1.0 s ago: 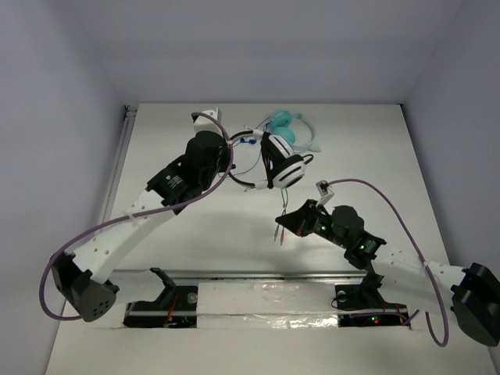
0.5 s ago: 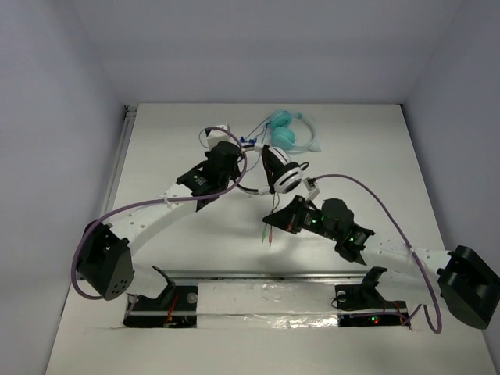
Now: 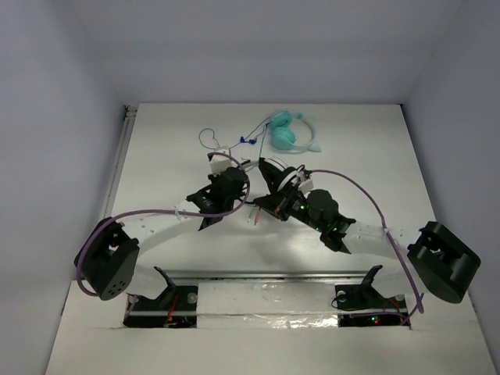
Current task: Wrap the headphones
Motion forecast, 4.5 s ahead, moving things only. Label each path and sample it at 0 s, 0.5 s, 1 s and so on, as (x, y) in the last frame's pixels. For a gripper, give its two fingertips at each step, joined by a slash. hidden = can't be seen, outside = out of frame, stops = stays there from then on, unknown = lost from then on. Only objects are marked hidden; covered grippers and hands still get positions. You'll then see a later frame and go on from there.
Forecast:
black and white headphones: (269, 180) (266, 181) (264, 184) (264, 191) (269, 201) (277, 208) (281, 210) (280, 201) stops
robot's left gripper: (233, 183)/(235, 182) (232, 188)/(234, 188) (233, 191)/(235, 191) (234, 193)/(237, 193) (243, 197)/(247, 197) (247, 203)/(251, 203) (250, 206)/(252, 206) (245, 193)/(251, 192) (222, 159)/(242, 154) (209, 168)/(236, 167)
robot's right gripper: (252, 202)/(252, 202) (256, 188)/(256, 188) (258, 183)/(258, 184) (258, 194)/(259, 195) (255, 207)/(261, 210) (260, 214)/(268, 216) (272, 184)/(282, 187) (285, 167)/(293, 169) (311, 164)/(312, 164) (314, 181)/(335, 185)

